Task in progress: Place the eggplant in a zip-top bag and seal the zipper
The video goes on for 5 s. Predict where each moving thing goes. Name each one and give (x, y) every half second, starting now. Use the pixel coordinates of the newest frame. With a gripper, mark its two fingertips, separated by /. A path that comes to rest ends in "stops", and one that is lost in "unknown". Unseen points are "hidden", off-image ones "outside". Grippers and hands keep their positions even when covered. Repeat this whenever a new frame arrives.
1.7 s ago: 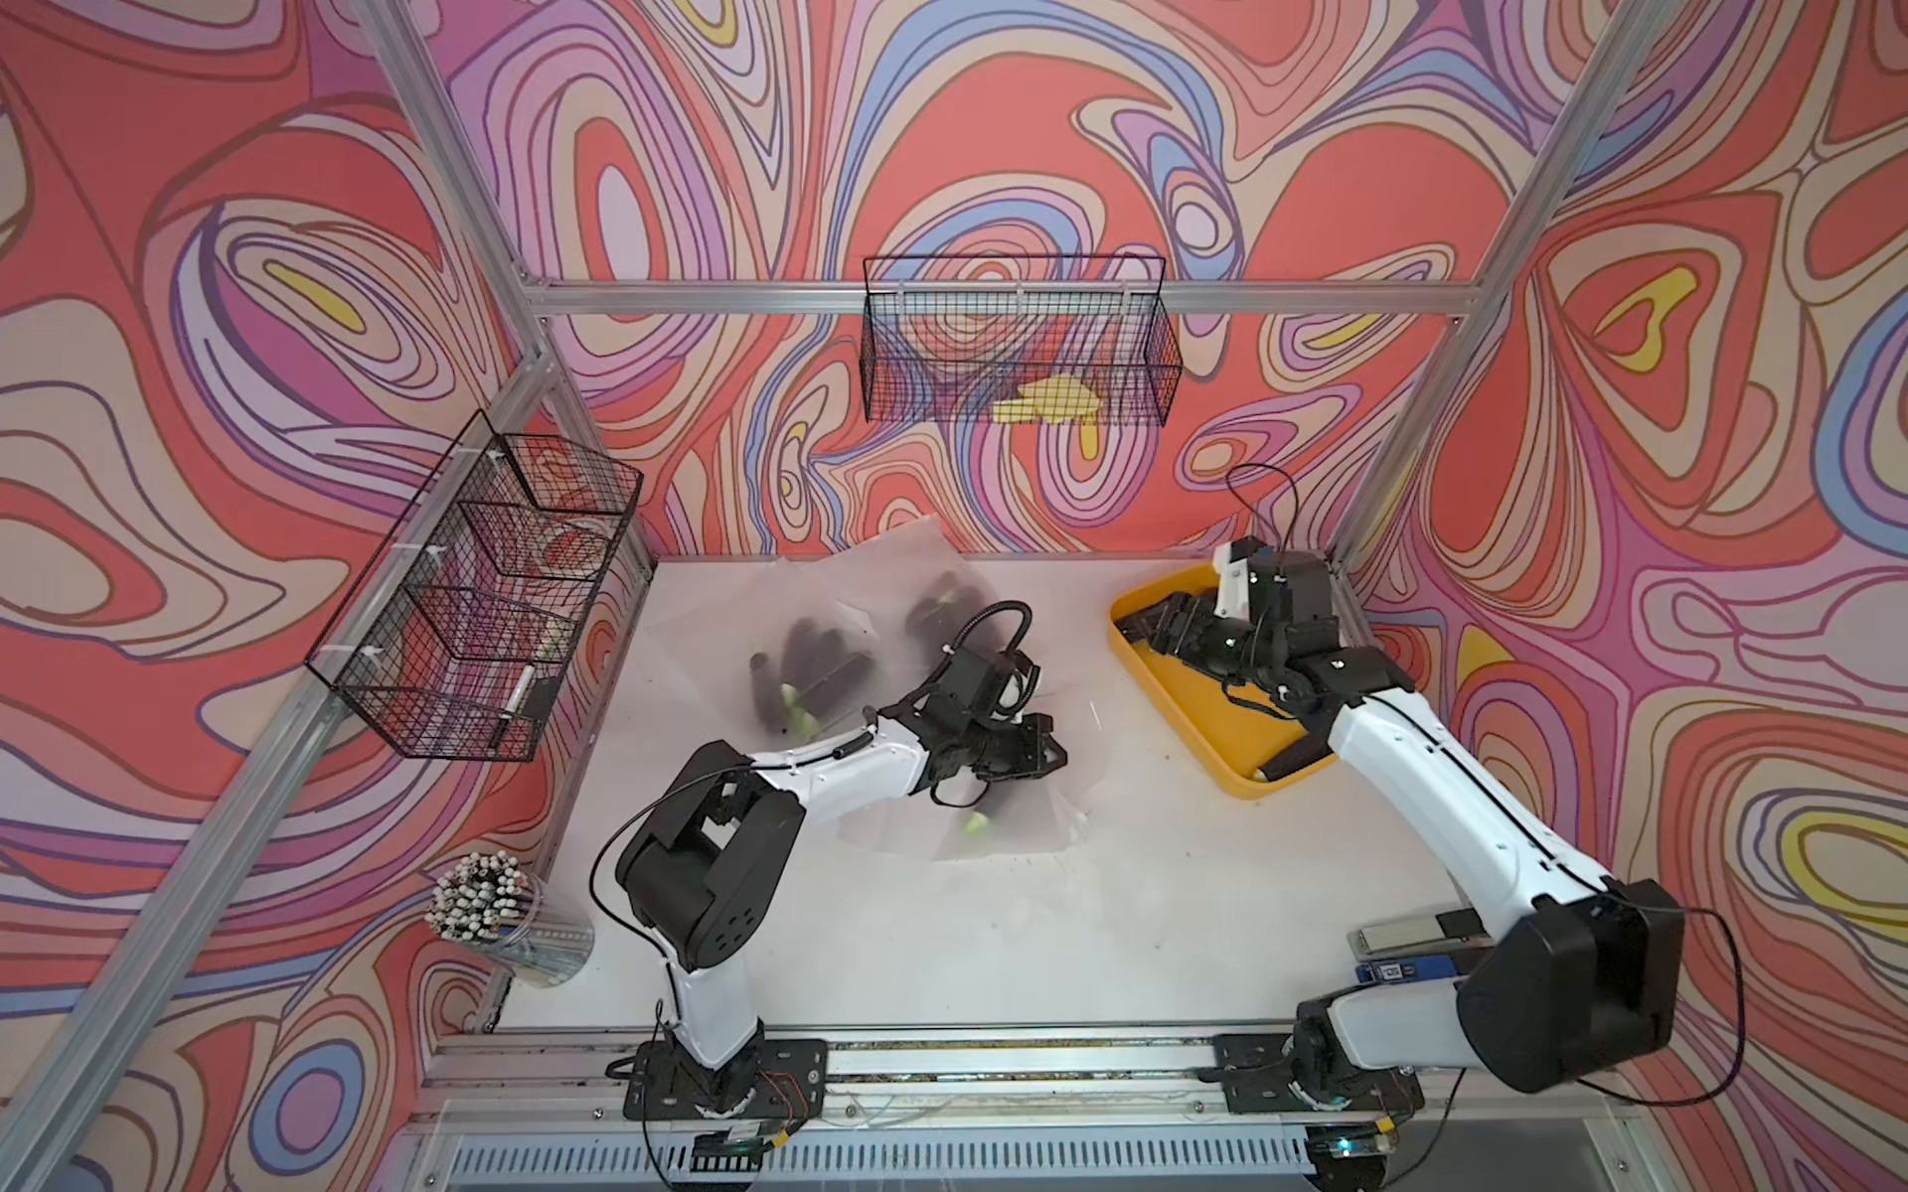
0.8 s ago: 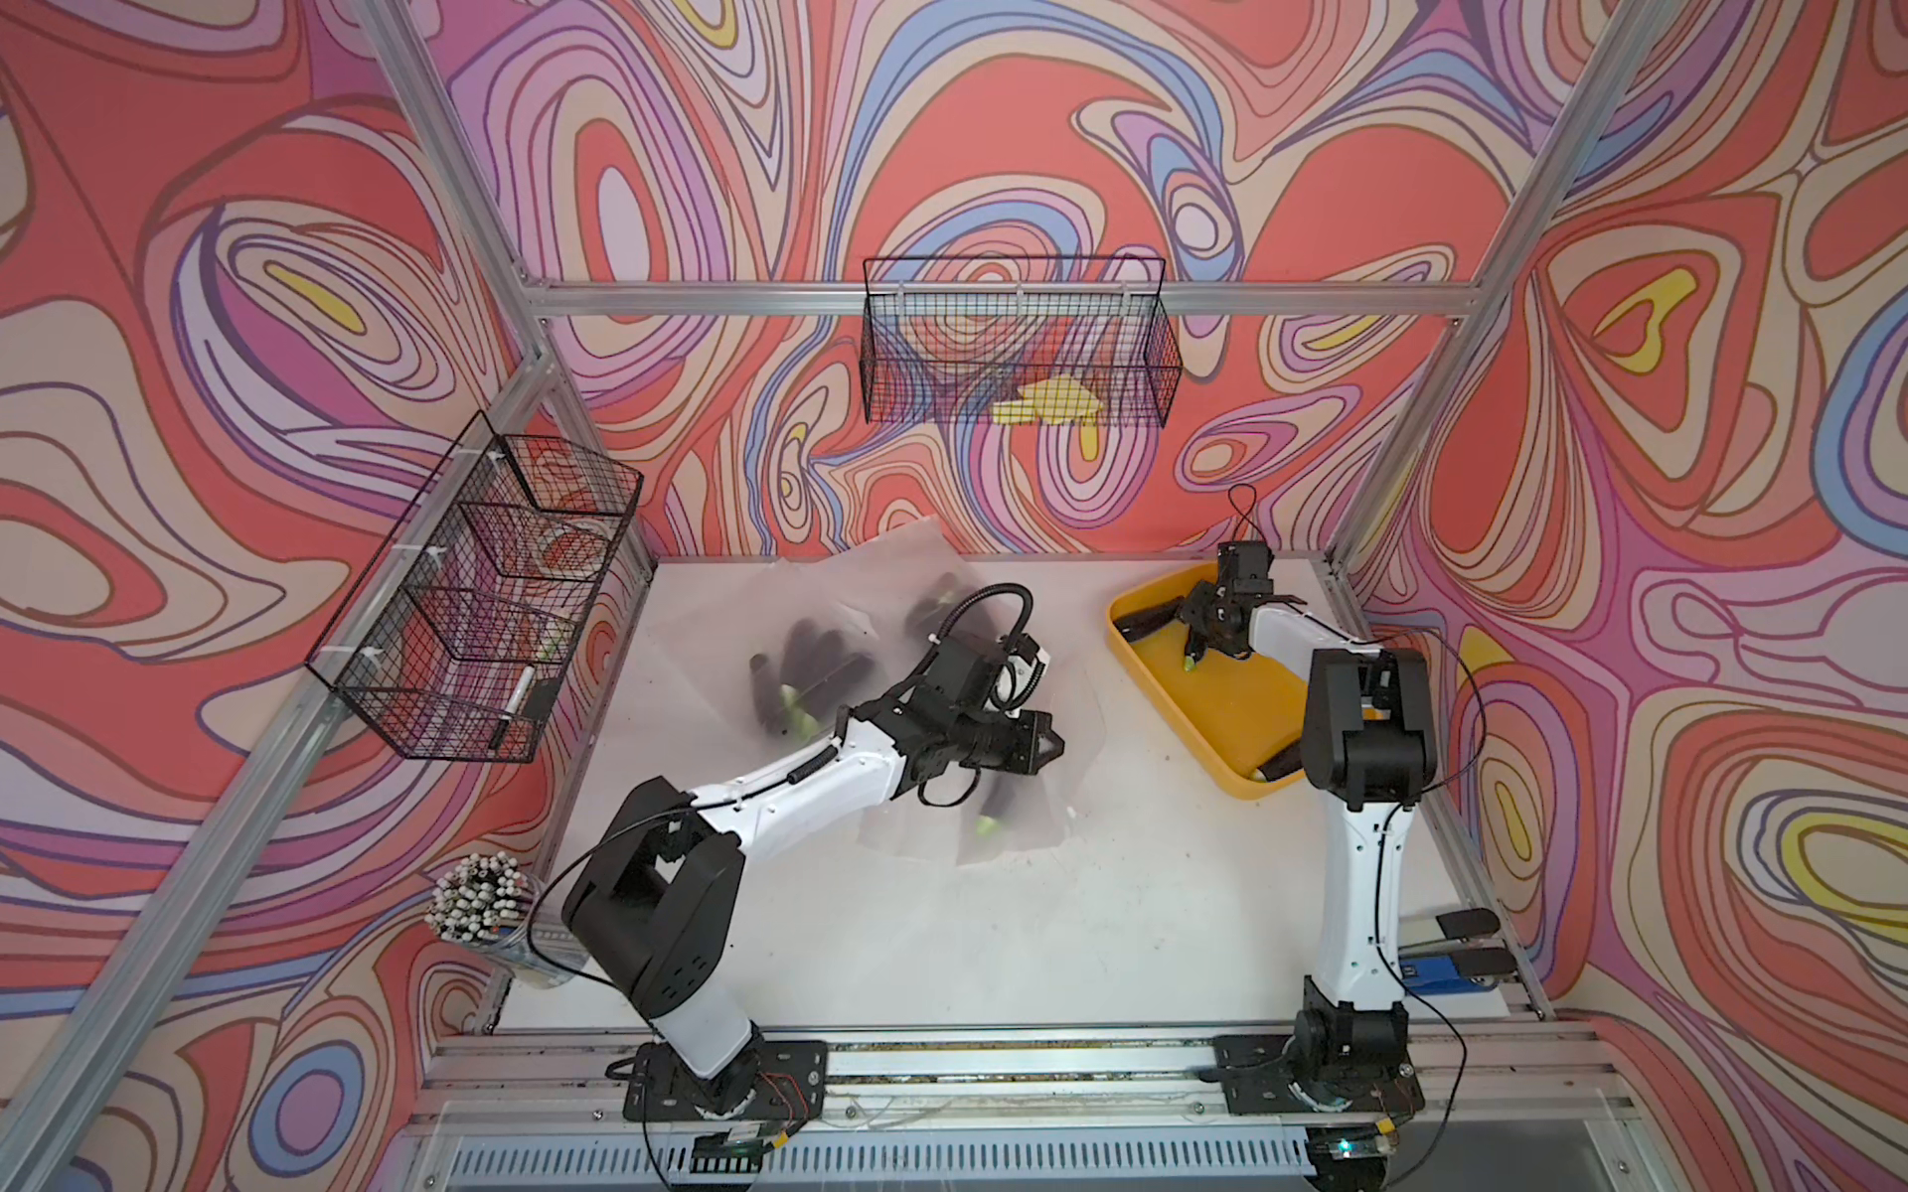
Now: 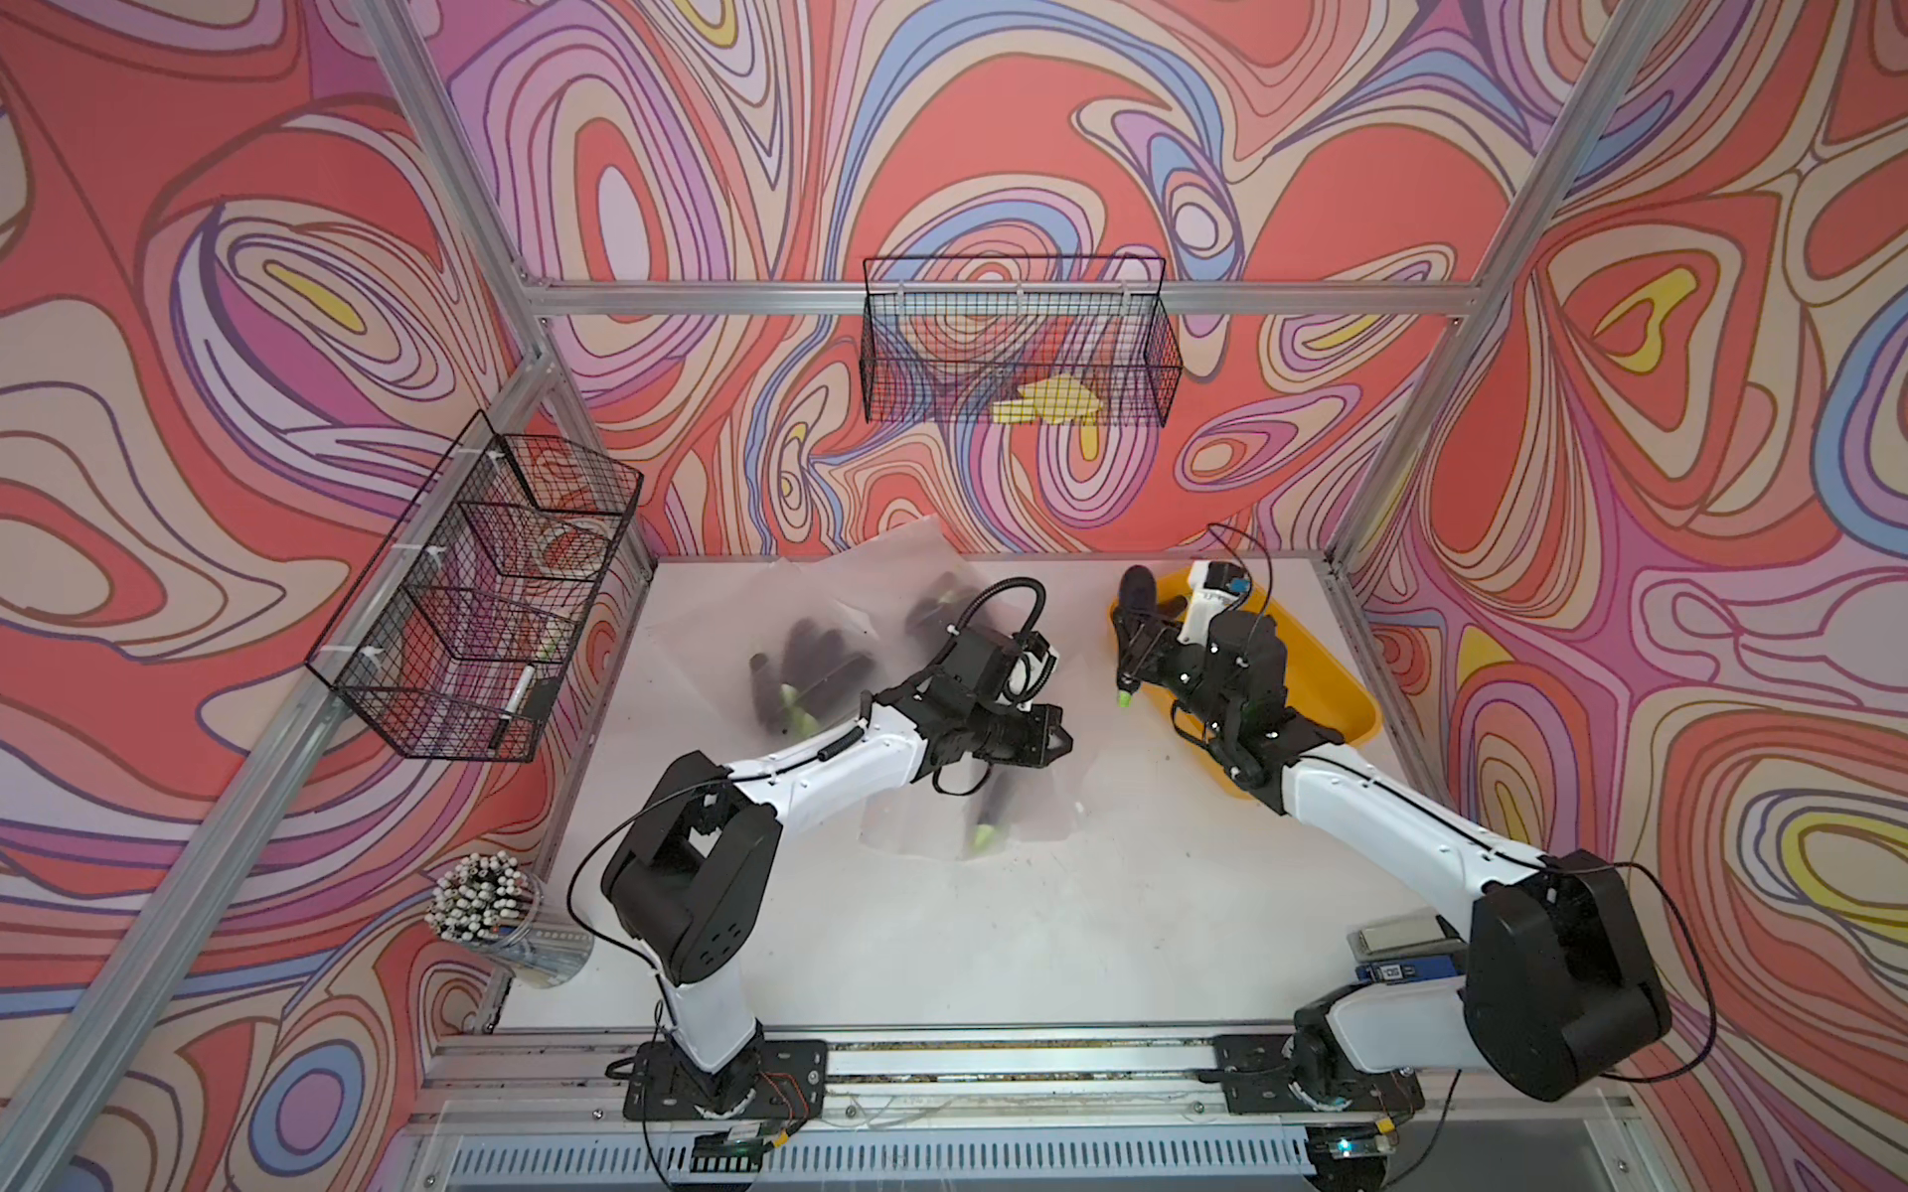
dark purple eggplant: (1133, 629) (1111, 668) (1092, 703) (1084, 730) (1070, 743) (1045, 753) (1017, 760) stops
dark purple eggplant: (996, 796) (1014, 792) (1021, 790) (1007, 796) (990, 789) (984, 781) stops
robot's left gripper: (1072, 746)/(1072, 746) (1084, 727)/(1084, 727) (1079, 725)/(1079, 725) (1065, 735)/(1065, 735) (1072, 742)/(1072, 742) (1090, 720)/(1090, 720) (1058, 758)/(1058, 758) (1031, 751)/(1031, 751) (1027, 748)/(1027, 748) (1031, 750)/(1031, 750) (1045, 745)/(1045, 745)
robot's right gripper: (1123, 610)/(1146, 618) (1090, 661)/(1111, 667) (1081, 698)/(1104, 703) (1069, 719)/(1092, 726) (1050, 737)/(1081, 749) (1098, 706)/(1136, 728) (1136, 620)/(1166, 646) (1153, 609)/(1181, 638) (1138, 602)/(1157, 627) (1150, 613)/(1164, 630) (1154, 596)/(1173, 605)

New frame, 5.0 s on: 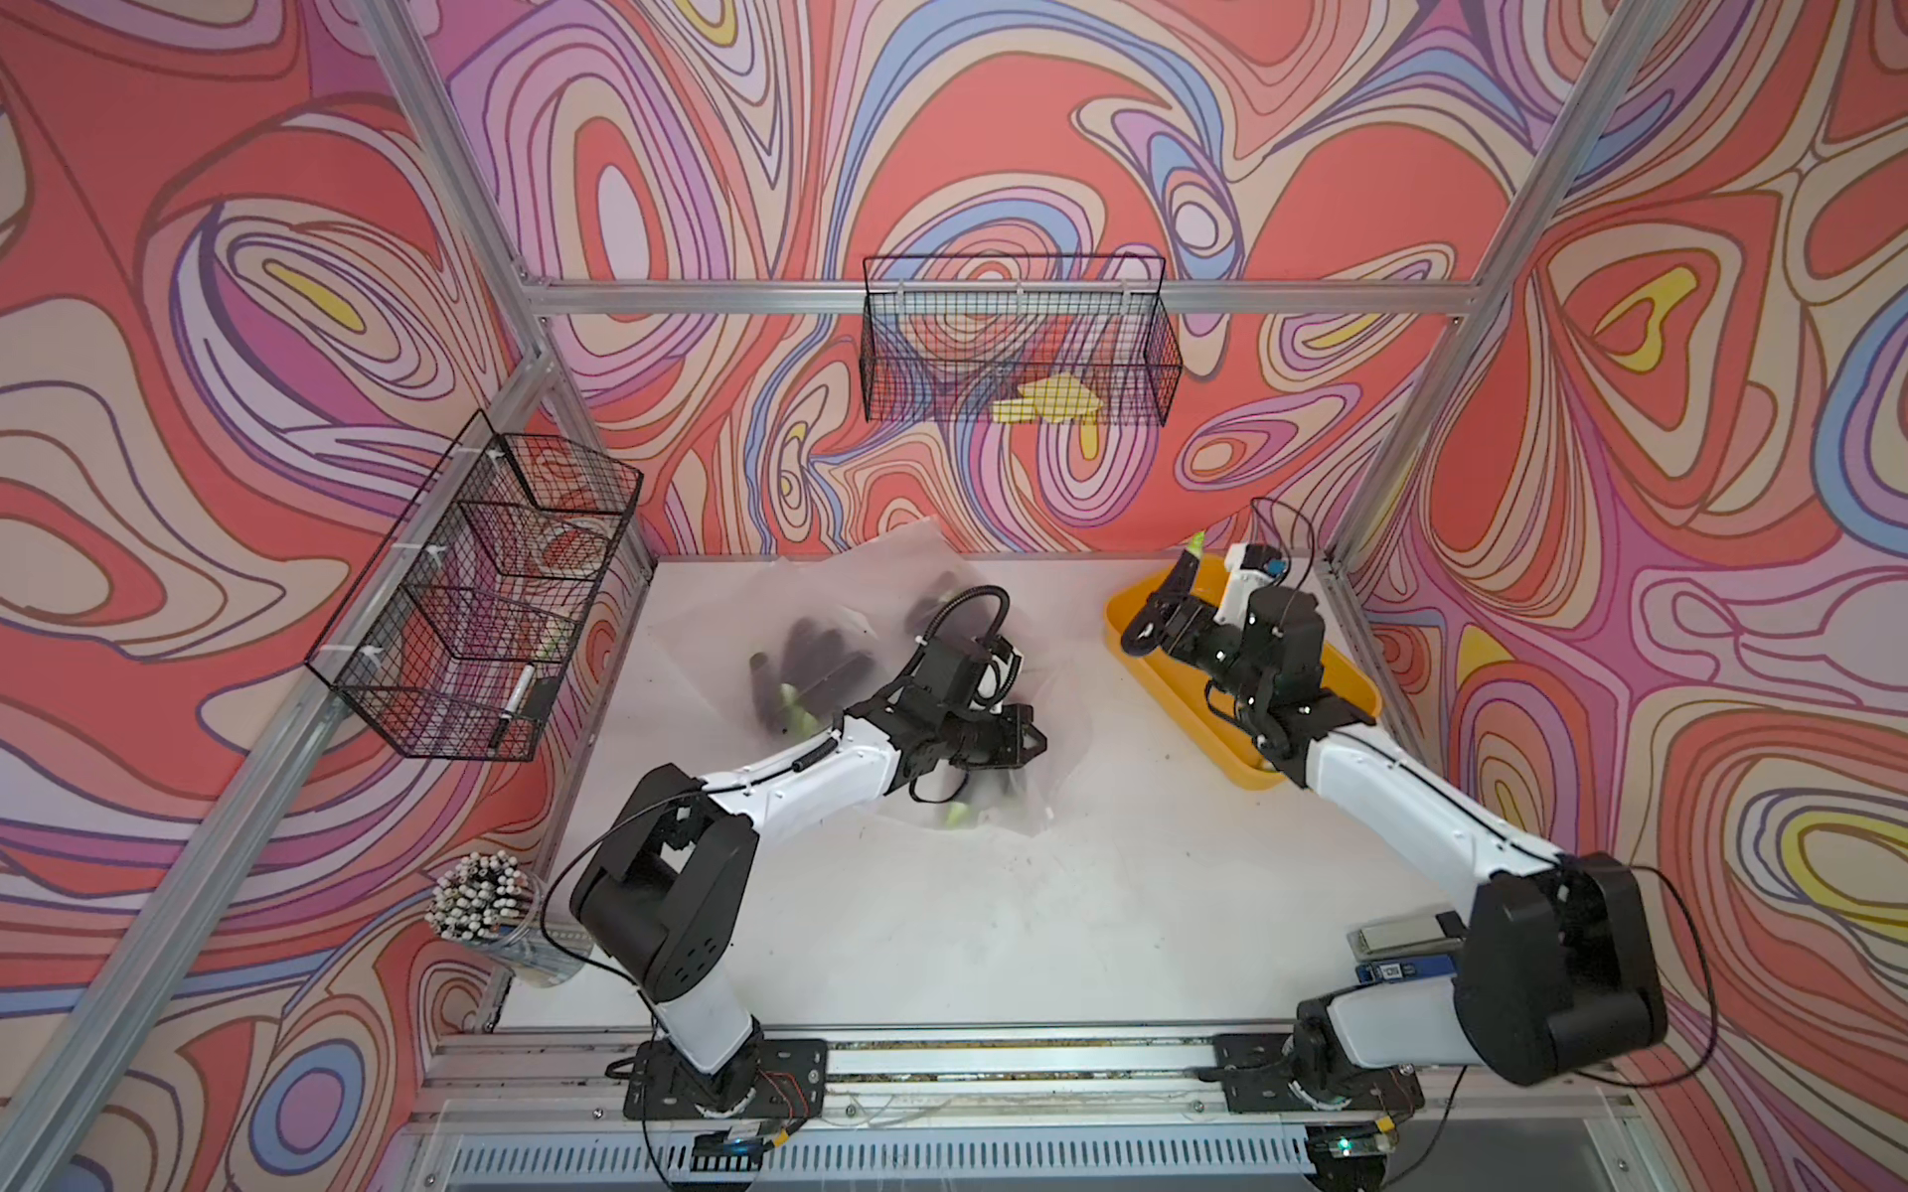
dark purple eggplant: (1163, 602) (1089, 689) (1066, 733) (1057, 747) (1035, 752) (1014, 757) hidden hidden hidden hidden hidden
dark purple eggplant: (1306, 742) (1306, 742) (1306, 742) (1306, 742) (1306, 742) (1306, 742) (1316, 752) (1325, 759) (1330, 749) (1284, 702) (1112, 697)
robot's right gripper: (1154, 596)/(1174, 605) (1061, 704)/(1082, 704) (1053, 749)/(1075, 749) (1042, 761)/(1063, 767) (1054, 737)/(1092, 754) (1195, 682)/(1234, 703) (1255, 735)/(1300, 761) (1306, 734)/(1356, 758) (1311, 732)/(1354, 755) (1322, 669)/(1346, 685) (1102, 668)/(1125, 673)

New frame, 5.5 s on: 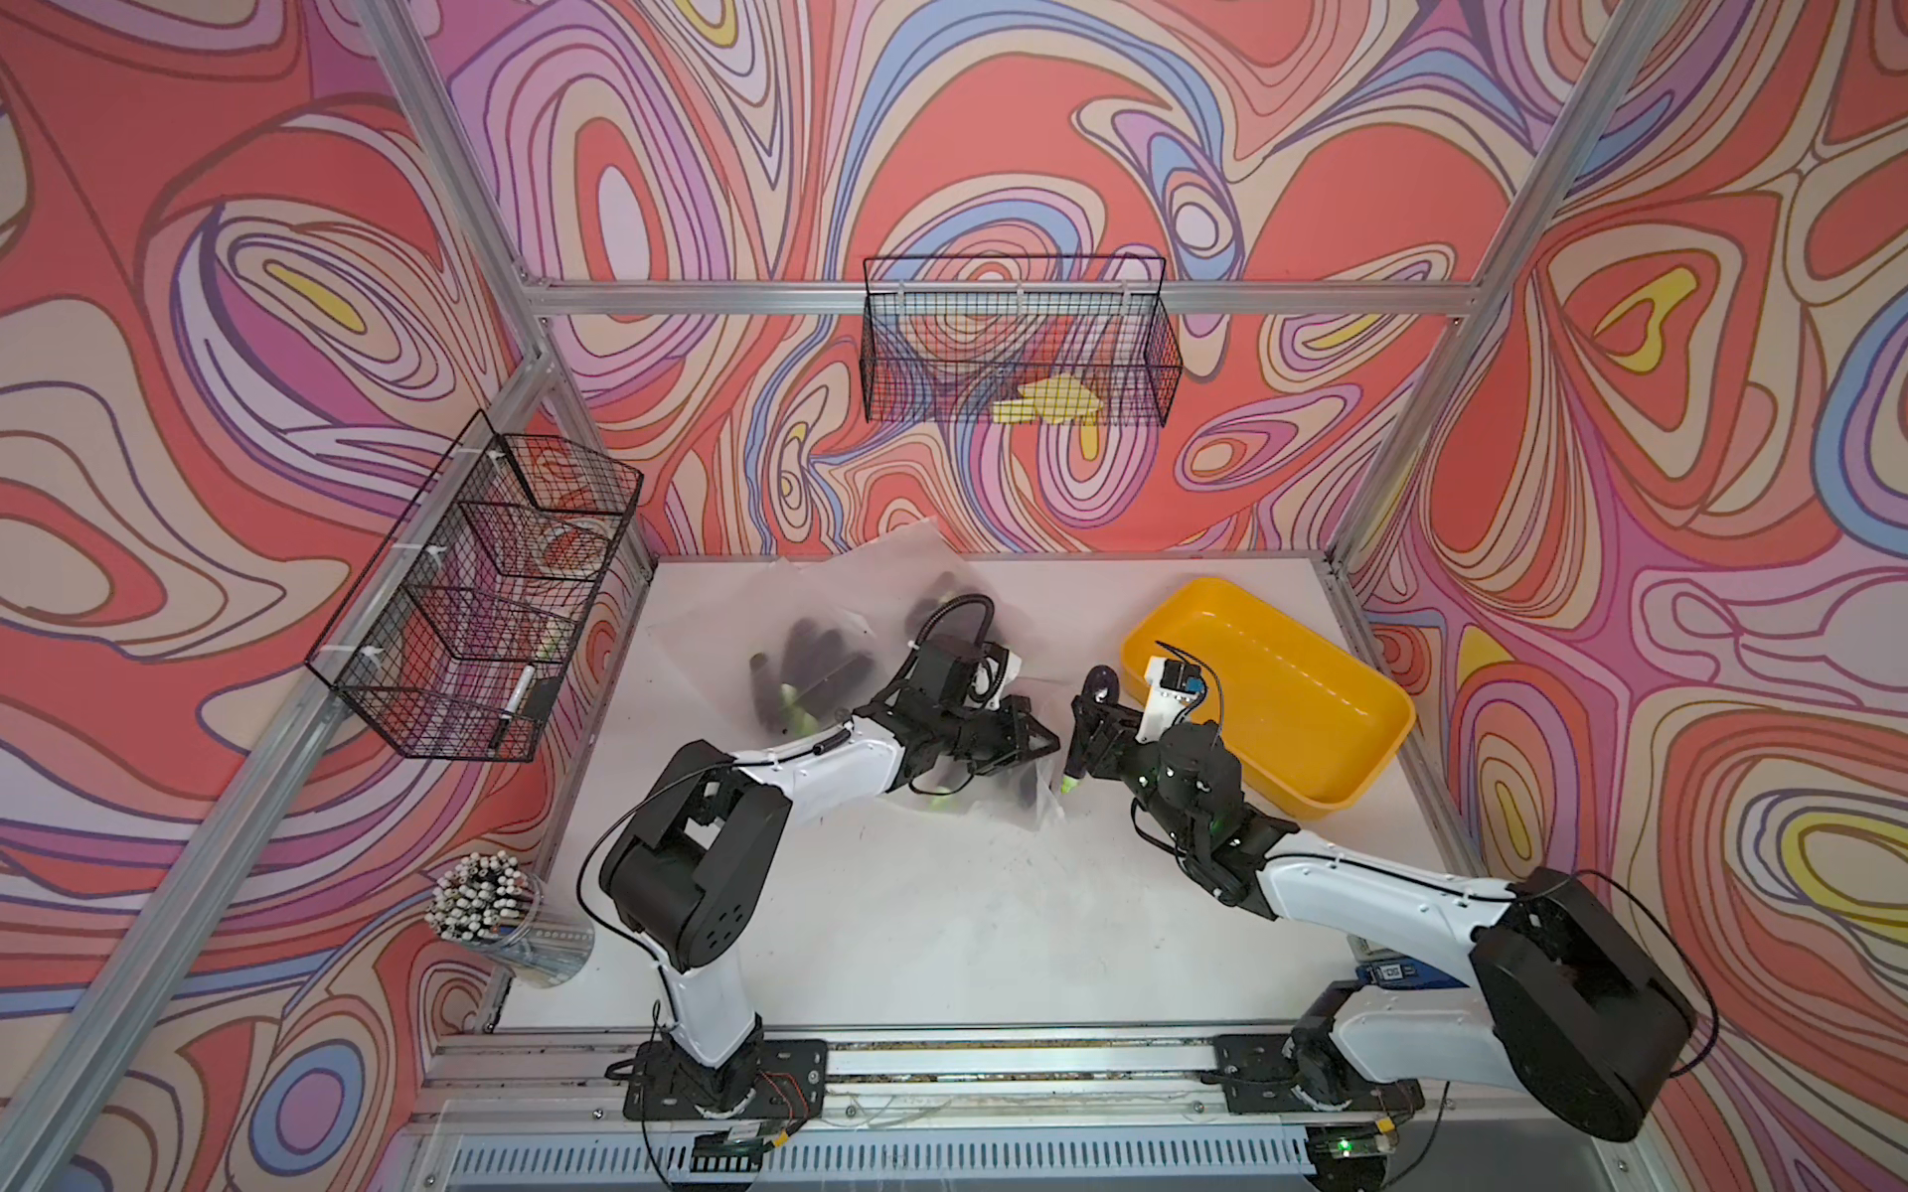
clear zip-top bag: (984, 754) (984, 754) (984, 754) (988, 760) (986, 763) (982, 766) (979, 769) (975, 769) (1026, 715) (960, 709) (956, 782)
dark purple eggplant: hidden hidden (990, 763) (1005, 776) (1003, 779) (1002, 781) (1002, 784) (999, 784) (1031, 742) (954, 763) (937, 805)
dark purple eggplant: hidden hidden (1029, 769) (1037, 773) (1030, 775) (1028, 778) (1029, 780) (1026, 778) (1037, 730) (969, 754) (956, 797)
dark purple eggplant: (1088, 727) (1091, 700) (1085, 736) (1085, 738) (1071, 748) (1070, 758) (1073, 758) (1067, 754) (1020, 668) (951, 754) (930, 788)
dark purple eggplant: (957, 763) (960, 766) (966, 772) (981, 787) (974, 791) (971, 795) (975, 799) (975, 799) (1017, 748) (939, 772) (916, 823)
robot's left gripper: (1058, 745)/(1058, 745) (1060, 743)/(1060, 743) (1065, 737)/(1065, 737) (1075, 746)/(1075, 746) (1060, 751)/(1060, 751) (1072, 746)/(1072, 746) (1065, 740)/(1065, 740) (1063, 738)/(1063, 738) (1016, 669)/(1016, 669) (959, 668)/(959, 668) (1026, 726)/(1026, 726)
robot's right gripper: (1077, 699)/(1098, 703) (1081, 674)/(1104, 678) (1070, 719)/(1091, 726) (1068, 702)/(1093, 718) (1076, 689)/(1115, 711) (1112, 706)/(1132, 717) (1102, 703)/(1125, 716) (1102, 739)/(1109, 744) (1033, 640)/(1034, 640) (993, 632)/(994, 632) (1053, 731)/(1064, 737)

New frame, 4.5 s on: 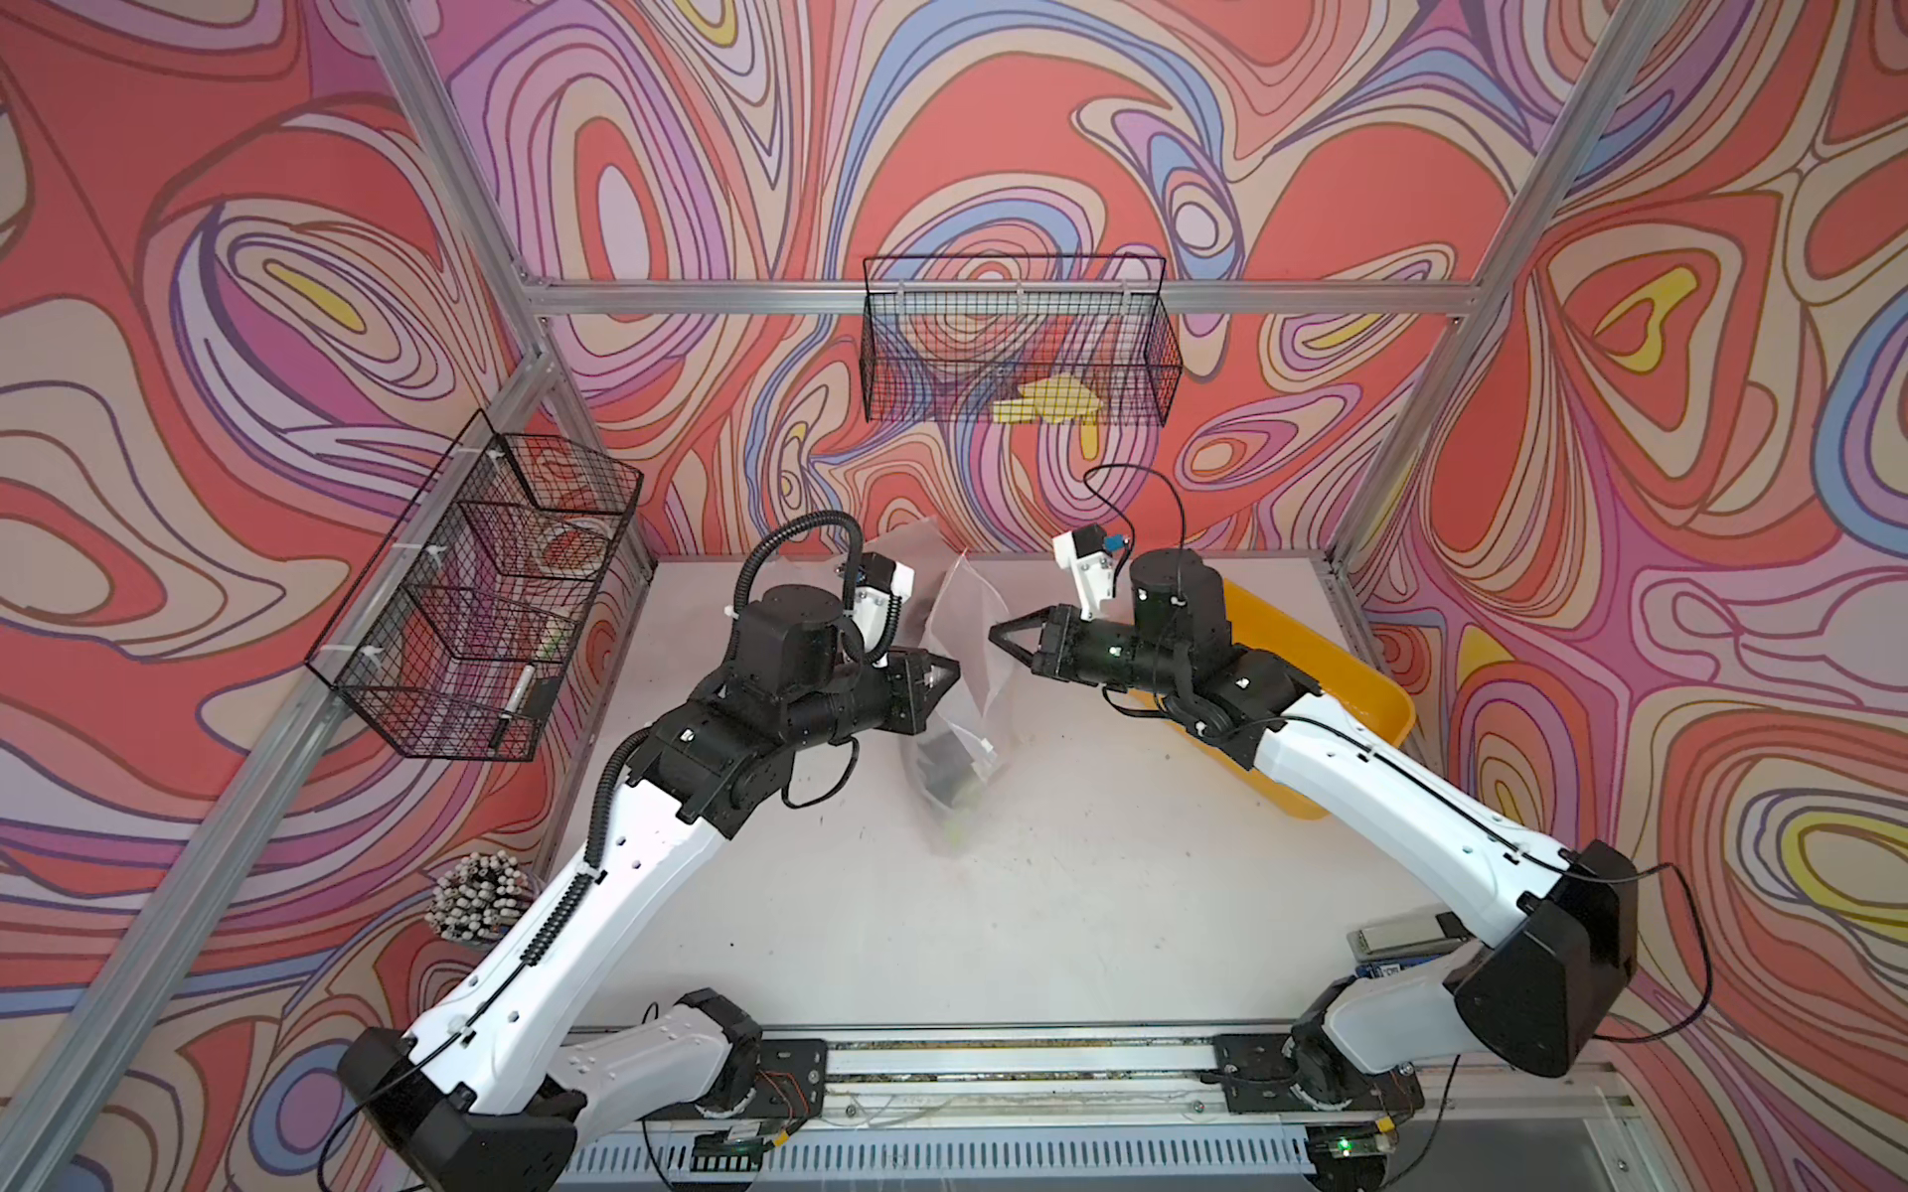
clear zip-top bag: (960, 709) (956, 782) (958, 811) (960, 811) (961, 809) (965, 805) (969, 802) (965, 803) (961, 804) (948, 806) (936, 807)
dark purple eggplant: (954, 763) (937, 805) (934, 822) (936, 822) (936, 822) hidden hidden hidden (945, 828) (941, 821) (936, 813)
dark purple eggplant: (969, 754) (956, 797) (955, 814) (957, 814) (957, 814) hidden hidden hidden hidden hidden (954, 801)
dark purple eggplant: (951, 754) (930, 788) (925, 802) (927, 802) (926, 800) (924, 795) (921, 790) hidden hidden hidden (915, 805)
dark purple eggplant: (939, 772) (916, 823) (910, 842) (912, 840) (912, 840) hidden hidden hidden (921, 843) (915, 836) (909, 828)
robot's left gripper: (959, 668)/(959, 668) (1026, 726)/(1026, 726) (1070, 757)/(1070, 757) (1071, 753)/(1071, 753) (1050, 754)/(1071, 754) (1014, 780)/(1038, 797) (1049, 791)/(1073, 819) (1049, 773)/(1059, 783) (1053, 788)/(1053, 788) (1036, 770)/(1036, 770) (1027, 772)/(1027, 772)
robot's right gripper: (993, 632)/(994, 632) (1053, 731)/(1064, 737) (1078, 747)/(1105, 760) (1056, 802)/(1075, 811) (1060, 797)/(1062, 799) (1063, 784)/(1065, 786) (1058, 763)/(1060, 766) (1056, 762)/(1058, 765) (1079, 697)/(1099, 714) (1071, 701)/(1085, 684) (1041, 741)/(1044, 707)

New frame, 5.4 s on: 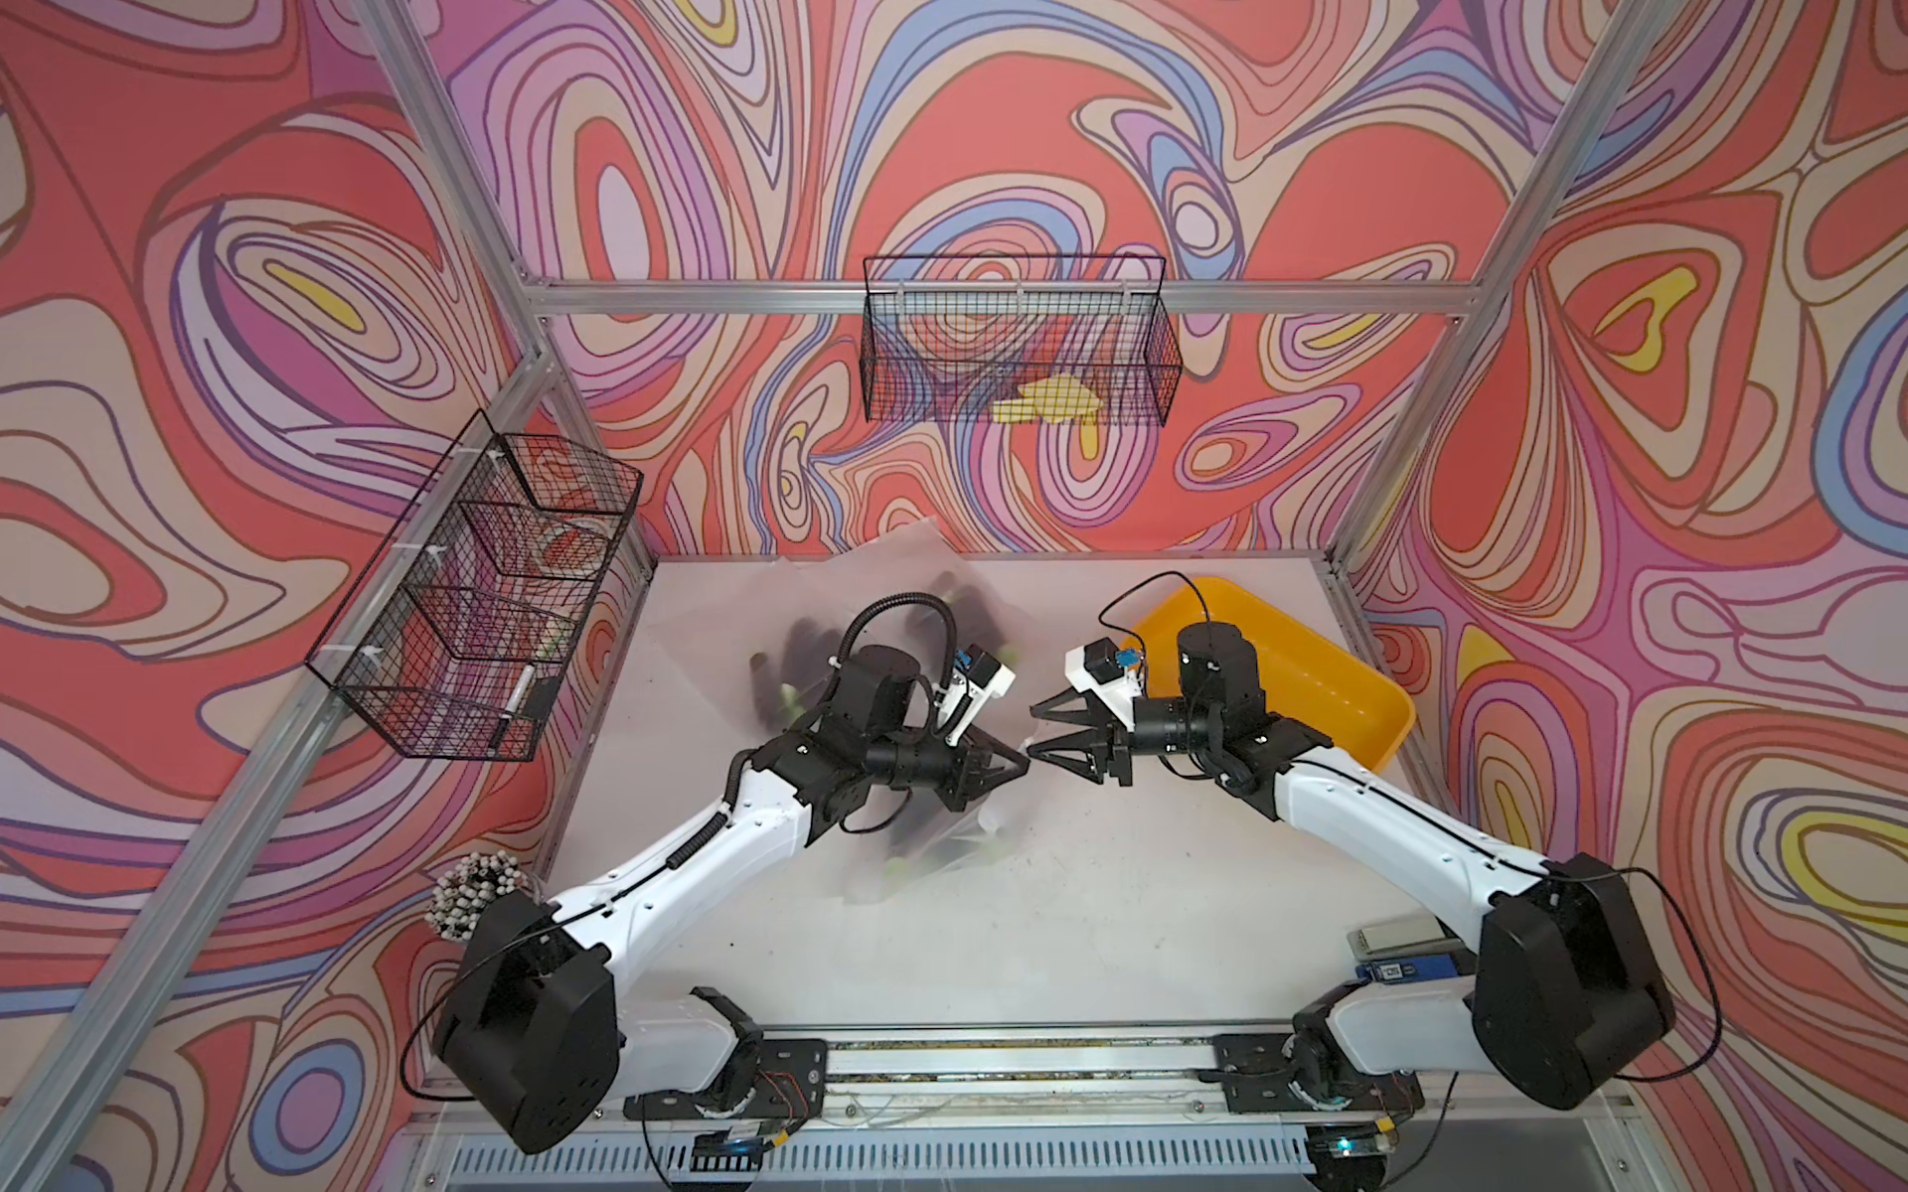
robot's left gripper: (1027, 767)/(1027, 767) (1019, 764)/(1019, 764) (1016, 770)/(1016, 770) (1025, 779)/(1025, 779) (1030, 783)/(1030, 783) (1026, 778)/(1026, 778) (1021, 760)/(1031, 771) (995, 745)/(1014, 764) (1020, 748)/(1033, 764) stops
robot's right gripper: (1028, 751)/(1031, 716) (1014, 739)/(1014, 732) (1021, 758)/(1023, 730) (1037, 762)/(1038, 724) (1030, 766)/(1028, 740) stops

